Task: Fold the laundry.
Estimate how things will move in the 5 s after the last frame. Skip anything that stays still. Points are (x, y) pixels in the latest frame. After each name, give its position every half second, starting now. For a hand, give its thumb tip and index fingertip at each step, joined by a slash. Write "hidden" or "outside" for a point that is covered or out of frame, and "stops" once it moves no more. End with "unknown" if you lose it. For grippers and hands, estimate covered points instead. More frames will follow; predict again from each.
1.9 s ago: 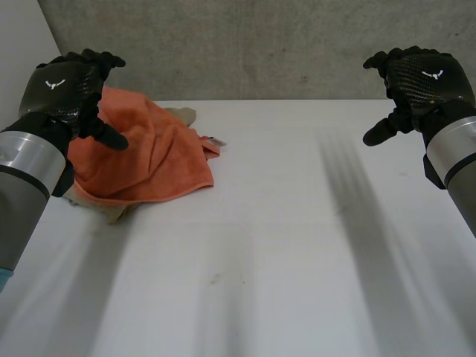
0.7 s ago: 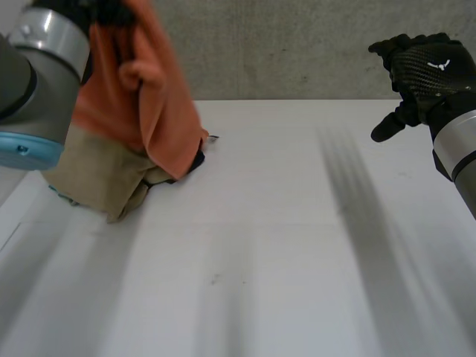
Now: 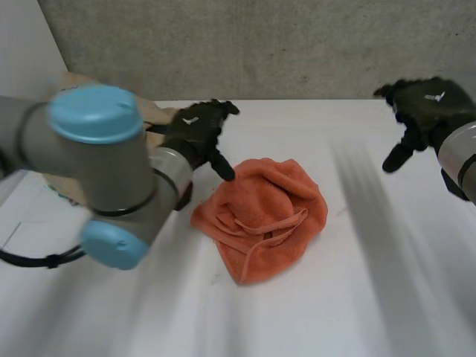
orange towel: (260, 217) (260, 217) (268, 160) (275, 177) (282, 194) (287, 205) (289, 206) (289, 206) (289, 205) (286, 199) (275, 205)
left robot hand: (231, 177)/(237, 112) (217, 237)/(222, 186) (186, 139)/(184, 115) (185, 179)/(191, 142) (184, 220)/(198, 170) (184, 236)/(200, 183) (184, 216)/(194, 177) (190, 218)/(199, 178) (200, 223)/(210, 182) (195, 186)/(201, 152) (190, 168)/(195, 145)
right robot hand: (388, 168)/(376, 93) (306, 245)/(306, 184) (364, 136)/(351, 104) (363, 194)/(348, 151) (361, 252)/(345, 199) (361, 282)/(344, 226) (362, 269)/(347, 222) (358, 260)/(346, 222) (357, 244)/(345, 216) (361, 269)/(346, 222) (358, 248)/(353, 216)

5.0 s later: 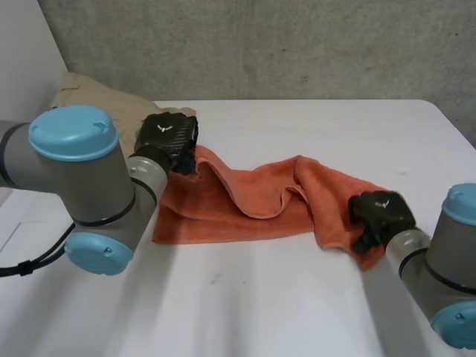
orange towel: (275, 205) (274, 206) (274, 206) (267, 200) (274, 202) (279, 90) (283, 113) (290, 213) (290, 202) stops
left robot hand: (190, 168)/(195, 145) (181, 171)/(186, 148) (176, 172)/(181, 148) (174, 168)/(181, 142) (137, 175)/(150, 149) outside outside (138, 244)/(156, 215) (152, 181)/(161, 156) (151, 168)/(164, 109) (167, 196)/(181, 160)
right robot hand: (358, 248)/(353, 216) (360, 259)/(351, 221) (357, 254)/(349, 221) (363, 226)/(355, 201) (450, 198)/(434, 167) outside outside (461, 246)/(431, 215) (425, 177)/(411, 154) (428, 147)/(413, 91) (413, 185)/(395, 134)

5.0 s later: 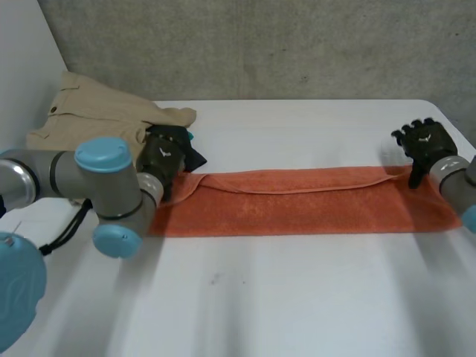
orange towel: (292, 202) (292, 201) (301, 201) (306, 203) (290, 205) (274, 207) (274, 210) (254, 212) (256, 213) (252, 215) (250, 216)
left robot hand: (167, 196)/(181, 160) (167, 184)/(182, 132) (170, 181)/(188, 117) (173, 186)/(192, 119) (165, 188)/(183, 119) (158, 189)/(175, 118) (159, 184)/(174, 109) (178, 170)/(187, 94) (234, 222)/(247, 160) (249, 205)/(283, 137) (260, 198)/(307, 125)
right robot hand: (413, 185)/(395, 134) (433, 196)/(414, 144) (457, 204)/(443, 161) (455, 209)/(446, 179) (402, 221)/(387, 183) (348, 233)/(328, 187) (337, 203)/(318, 169) (257, 225)/(223, 168) (290, 226)/(277, 167) (289, 247)/(277, 185) (280, 251)/(269, 196)

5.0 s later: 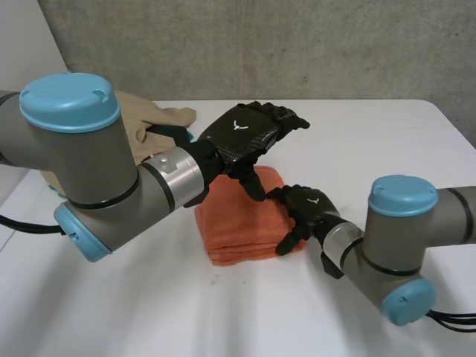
orange towel: (250, 216) (321, 178) (380, 155) (419, 156) (457, 156) stops
khaki shorts: (104, 145) (104, 145) (104, 145) (104, 145) (104, 145) (165, 152) (227, 159) (256, 198) (263, 247) (255, 216) (202, 134)
left robot hand: (260, 198)/(307, 125) (264, 188)/(312, 111) (262, 173)/(308, 92) (252, 152)/(288, 66) (243, 130)/(269, 40) (243, 111)/(261, 49) (242, 91)/(253, 58) (230, 177)/(249, 132) (220, 326)/(255, 250) (191, 234)/(205, 185) (266, 139)/(286, 89)
right robot hand: (280, 251)/(269, 196) (345, 192)/(342, 153) (395, 157)/(396, 124) (426, 158)/(419, 113) (457, 160)/(443, 103) (435, 178)/(416, 116) (413, 197)/(390, 130) (399, 207)/(373, 138) (388, 213)/(363, 144) (386, 217)/(360, 148) (387, 216)/(361, 145)

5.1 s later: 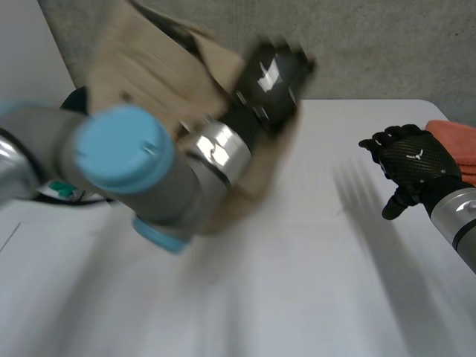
khaki shorts: (190, 115) (234, 166) (254, 199) (259, 192) (269, 151) (270, 182) (270, 202) (266, 184) (246, 115) (235, 137) (239, 169)
left robot hand: (286, 123)/(310, 71) (226, 180)/(246, 128) (191, 245)/(209, 194) (209, 240)/(222, 209) (187, 124)/(194, 96) (175, 156)/(180, 121) (181, 203)/(187, 168) (183, 189)/(190, 158) (149, 37)/(152, 11) outside outside
right robot hand: (387, 215)/(361, 144) (384, 222)/(346, 157) (364, 234)/(326, 195) (364, 207)/(343, 176) (397, 142)/(377, 105) (354, 164)/(343, 135) (329, 184)/(322, 159) (340, 163)/(330, 134) (379, 73)/(358, 26) outside outside

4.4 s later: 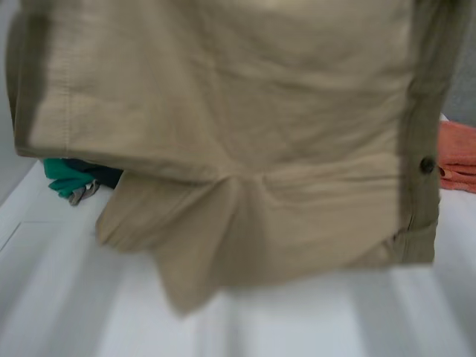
khaki shorts: (234, 130) (238, 163) (242, 195) (243, 206) (261, 215) (285, 226) (276, 209) (284, 204) (308, 208) (314, 212) (317, 213)
left robot hand: outside outside (165, 303)/(187, 235) (168, 299)/(185, 252) (177, 273)/(196, 235) (186, 235)/(211, 187) (188, 189)/(208, 134) (189, 174)/(206, 112) (181, 172)/(196, 102) (181, 159)/(197, 90) (190, 169)/(204, 98)
right robot hand: outside outside (370, 237)/(335, 192) (367, 236)/(337, 202) (382, 238)/(356, 210) (401, 240)/(375, 209) (380, 234)/(355, 187) (385, 218)/(369, 179) (284, 242)/(253, 206) (340, 199)/(321, 138) (413, 205)/(399, 166)

